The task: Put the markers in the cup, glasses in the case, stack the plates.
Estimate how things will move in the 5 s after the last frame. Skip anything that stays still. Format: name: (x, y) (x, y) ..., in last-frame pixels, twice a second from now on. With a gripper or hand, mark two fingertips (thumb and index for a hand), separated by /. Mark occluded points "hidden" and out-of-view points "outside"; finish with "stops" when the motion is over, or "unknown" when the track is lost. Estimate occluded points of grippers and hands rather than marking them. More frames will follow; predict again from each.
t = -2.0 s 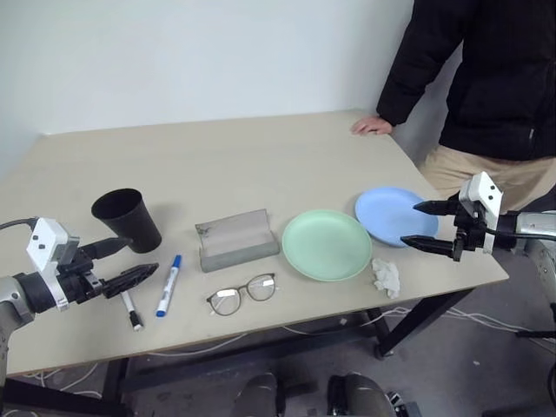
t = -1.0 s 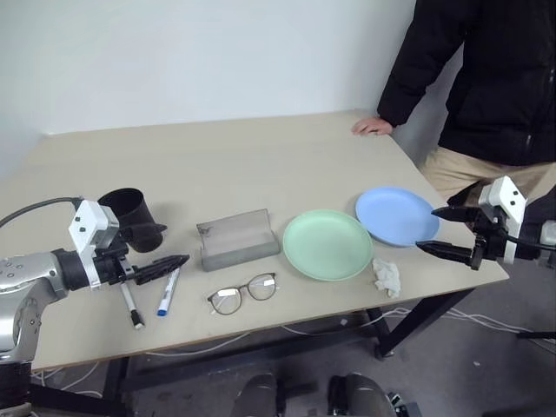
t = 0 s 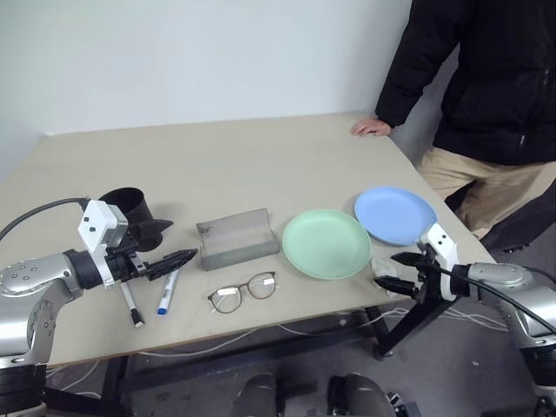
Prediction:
blue plate: (396, 216) (396, 216) (394, 215) (393, 215) (407, 215) (404, 210) (372, 202) (337, 218) (321, 234) (321, 241) (320, 240)
right gripper: (390, 256)/(374, 279) (405, 236)/(385, 256) (420, 228)/(399, 248) (407, 233)/(390, 255) (385, 242)/(381, 248) (389, 228)/(386, 233) (370, 223)/(368, 227) (344, 246)/(343, 251) (328, 261)/(328, 266) (335, 267)/(334, 275) (365, 258)/(359, 277)

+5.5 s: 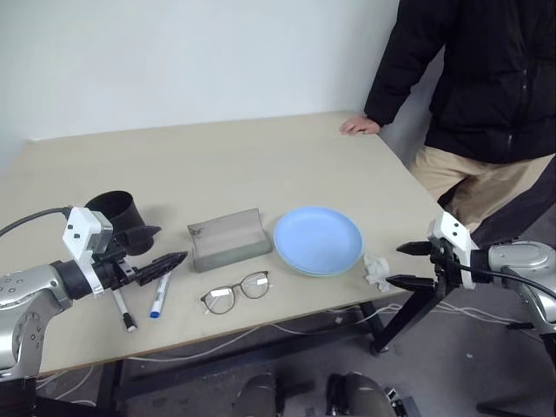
crumpled white tissue: (376, 272) (376, 272) (376, 272) (377, 271) (374, 221) (333, 224) (326, 239) stops
left gripper: (162, 228)/(188, 253) (162, 231)/(188, 255) (161, 235)/(187, 258) (161, 232)/(187, 256) (161, 223)/(188, 248) (166, 223)/(192, 249) (175, 228)/(201, 255) (212, 235)/(231, 265) (225, 244)/(233, 279) (231, 254)/(232, 293) (234, 261)/(234, 298)
right gripper: (396, 249)/(385, 279) (391, 252)/(379, 280) (380, 256)/(368, 283) (376, 262)/(371, 273) (373, 215)/(369, 222) (333, 216)/(328, 223) (330, 213)/(318, 237) (344, 198)/(338, 235) (349, 198)/(341, 233) (350, 198)/(341, 233) (352, 193)/(341, 227)

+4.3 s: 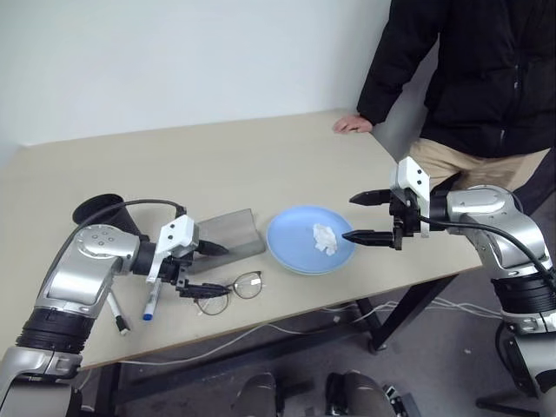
eyeglasses: (230, 293) (230, 293) (230, 293) (230, 291) (234, 284) (233, 266) (226, 237) (221, 229) (219, 233) (222, 244) (224, 250)
left gripper: (229, 252)/(232, 290) (233, 258)/(233, 296) (235, 264)/(236, 301) (236, 273)/(238, 301) (239, 275)/(241, 286) (239, 263)/(240, 267) (233, 235)/(233, 238) (228, 227)/(228, 230) (226, 230)/(226, 234) (230, 244)/(230, 247) (231, 252)/(232, 255)
right gripper: (349, 201)/(341, 235) (352, 194)/(341, 228) (352, 191)/(341, 225) (352, 189)/(341, 222) (351, 188)/(340, 222) (350, 188)/(339, 222) (349, 189)/(337, 222) (348, 191)/(336, 224) stops

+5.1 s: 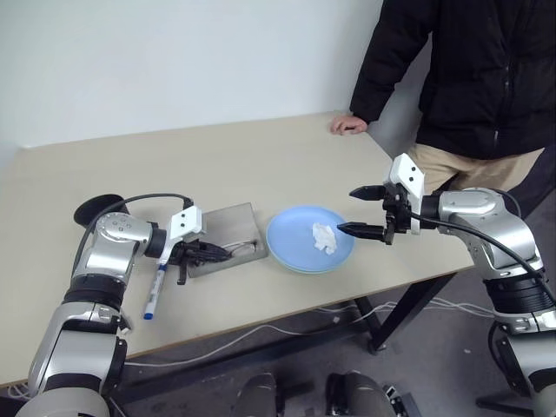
gray glasses case: (223, 241) (224, 243) (224, 243) (224, 243) (224, 242) (226, 245) (224, 256) (223, 260) stops
left gripper: (231, 254)/(232, 256) (228, 247)/(229, 262) (217, 230)/(220, 240) (206, 213)/(210, 219) (206, 207)/(210, 211) (214, 216)/(218, 220) (219, 235)/(222, 238) (211, 237)/(214, 240) (193, 228)/(196, 231) (168, 221)/(185, 227) (136, 228)/(179, 236)
right gripper: (348, 194)/(337, 227) (348, 194)/(336, 227) (347, 194)/(335, 227) (346, 194)/(334, 227) (345, 196)/(332, 228) (345, 196)/(332, 228) (344, 195)/(332, 228) (343, 193)/(331, 227) (341, 191)/(329, 223) (337, 189)/(325, 222) (335, 187)/(327, 221)

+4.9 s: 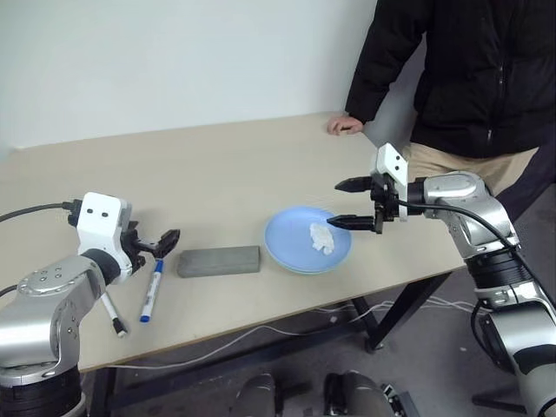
blue plate: (308, 239) (307, 239) (306, 239) (303, 239) (294, 238) stops
crumpled white tissue: (321, 238) (321, 238) (320, 238) (317, 238) (308, 236) stops
gray glasses case: (220, 262) (219, 262) (217, 262) (215, 262) (207, 264) stops
blue-capped marker: (152, 291) (152, 291) (151, 291) (149, 292) (143, 293) (146, 251) (97, 170) (65, 178) (56, 182) hidden (87, 233)
black-capped marker: (113, 314) (113, 314) (112, 314) (110, 315) (101, 320) (101, 317) (97, 320) stops
left gripper: (137, 222)/(180, 231) (133, 248)/(176, 255) (129, 275)/(173, 278) (129, 279)/(170, 281) (141, 281)/(149, 281) (144, 239)/(152, 240) (89, 160)/(99, 159) (56, 166)/(65, 164) (47, 171)/(56, 169) (24, 180)/(71, 176) (39, 184)/(95, 184)
human hand: (347, 133)/(337, 135) (347, 133)/(337, 135) (346, 133)/(336, 135) (342, 134)/(332, 136) (333, 132)/(322, 134) stops

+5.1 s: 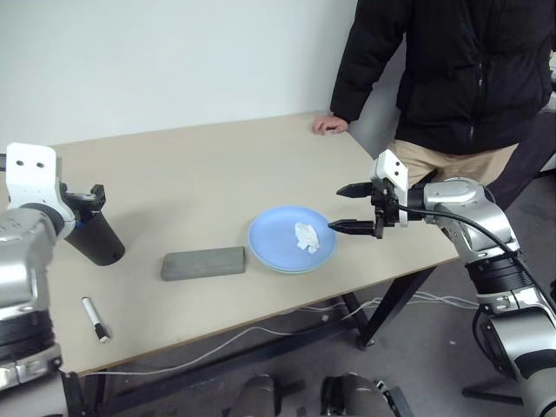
blue-capped marker: (87, 233) (83, 243) (81, 245) (84, 242) (85, 241) (85, 241) (84, 242) (85, 242) hidden hidden hidden
black-capped marker: (96, 320) (89, 326) (88, 328) (90, 325) (91, 323) (91, 323) (89, 326) (89, 326) (108, 282) (99, 235) (72, 211)
left gripper: (43, 184)/(101, 186) (35, 195)/(80, 195) (36, 282)/(85, 276) (49, 306)/(94, 299) (58, 318)/(100, 309) (69, 324)/(103, 316) (80, 326)/(94, 321) (83, 325)/(92, 322) (104, 283)/(112, 282) (94, 238)/(104, 237) (67, 213)/(76, 211)
right gripper: (336, 193)/(328, 225) (331, 194)/(323, 226) (330, 195)/(324, 227) (328, 197)/(322, 229) (328, 197)/(321, 230) (328, 197)/(321, 229) (328, 197)/(321, 229) (328, 197)/(321, 229) (325, 197)/(319, 229) stops

